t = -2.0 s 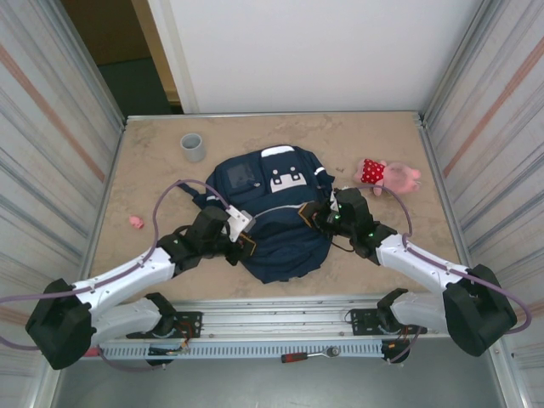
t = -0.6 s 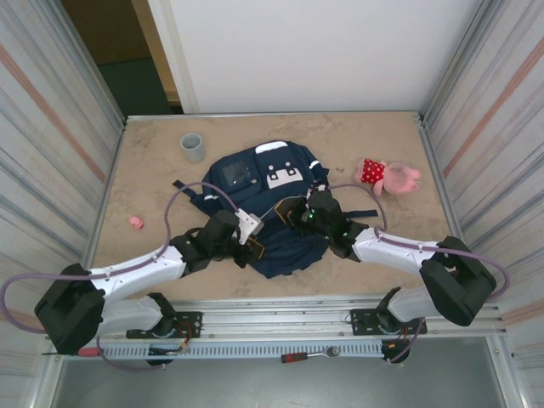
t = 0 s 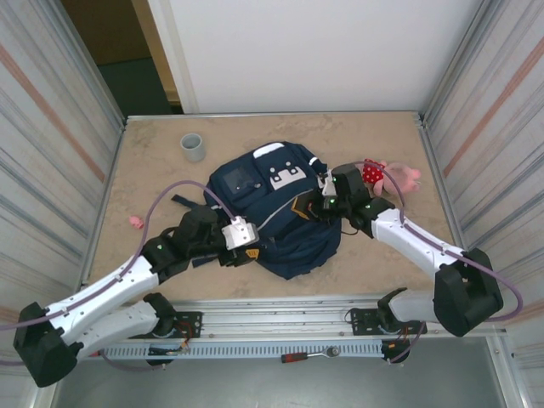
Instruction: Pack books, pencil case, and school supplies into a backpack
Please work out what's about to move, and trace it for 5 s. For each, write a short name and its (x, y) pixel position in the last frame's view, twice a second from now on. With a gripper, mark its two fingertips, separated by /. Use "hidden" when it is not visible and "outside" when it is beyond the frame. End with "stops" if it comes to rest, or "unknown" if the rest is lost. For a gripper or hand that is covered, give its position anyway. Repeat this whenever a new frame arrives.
robot's left gripper: (249, 226)/(257, 249) (261, 223)/(263, 243) (267, 231)/(267, 232) (267, 231)/(267, 232) (268, 231)/(268, 232) (267, 228)/(268, 229) (270, 222)/(270, 223) (265, 227)/(265, 228) (265, 227)/(265, 228) (265, 227)/(266, 228) (262, 224)/(262, 225)
robot's right gripper: (292, 206)/(293, 207) (294, 205)/(295, 205) (303, 206)/(310, 211) (290, 237)/(301, 236) (270, 235)/(283, 230) (282, 230)/(283, 229) (289, 225)/(290, 224) (282, 231)/(283, 230) (285, 235)/(288, 235) (274, 237)/(274, 237) (300, 228)/(300, 228)

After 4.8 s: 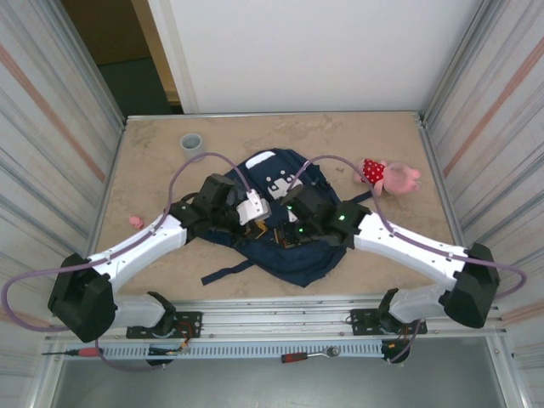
navy blue backpack: (277, 217) (274, 216) (269, 216) (267, 216) (264, 215) (262, 217) (260, 218) stops
robot's left gripper: (264, 226)/(264, 227) (259, 224)/(260, 225) (229, 210)/(239, 228) (255, 228)/(257, 246) (250, 229)/(251, 232) (239, 222)/(242, 240) (272, 223)/(274, 238) (268, 230)/(269, 232) (262, 227)/(264, 243) (282, 233)/(283, 240) (282, 235)/(282, 237)
robot's right gripper: (279, 233)/(279, 233) (305, 230)/(305, 230) (277, 243)/(277, 243) (275, 245)/(275, 245) (295, 232)/(295, 232) (295, 239)/(295, 239) (294, 239)/(294, 239) (307, 231)/(307, 231) (297, 240)/(297, 240) (297, 240)/(297, 240) (305, 230)/(305, 230)

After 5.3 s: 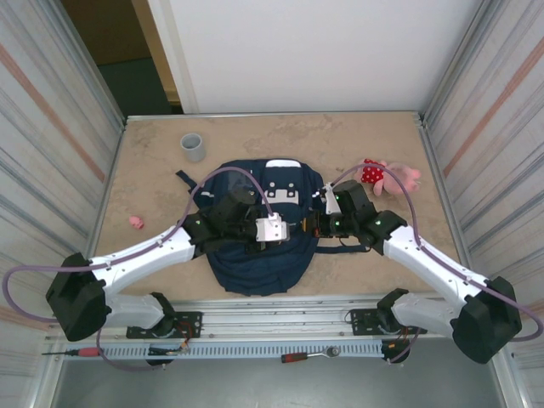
navy blue backpack: (258, 223) (258, 222) (257, 222) (257, 222) (260, 221) (263, 220) (261, 218) (266, 211) (270, 207) stops
robot's left gripper: (282, 234)/(282, 236) (277, 231)/(277, 233) (276, 234)/(276, 235) (275, 235)/(276, 237) (275, 229)/(276, 239) (241, 202)/(254, 215) (231, 232)/(244, 236) (235, 225)/(248, 227) (232, 205)/(252, 211) (151, 200)/(184, 199) (156, 209)/(187, 208)
robot's right gripper: (306, 222)/(306, 222) (303, 222)/(303, 222) (301, 227)/(301, 227) (298, 233)/(298, 233) (304, 221)/(307, 221) (304, 198)/(316, 198) (294, 233)/(303, 234) (298, 226)/(308, 228) (331, 202)/(353, 211) (383, 192)/(410, 202) (367, 197)/(394, 199)

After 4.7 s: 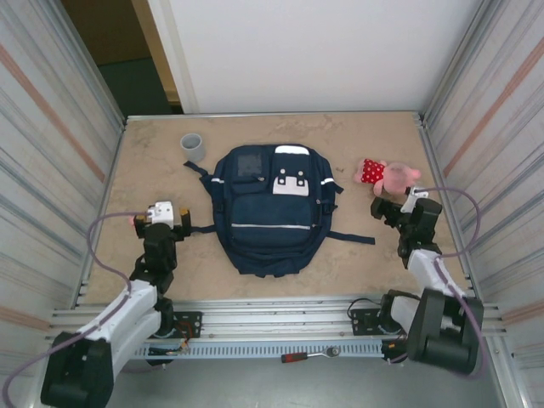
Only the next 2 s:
robot's left gripper: (146, 213)/(178, 210) (158, 191)/(187, 190) stops
robot's right gripper: (381, 198)/(408, 206) (362, 193)/(389, 193) (361, 189)/(388, 190) stops

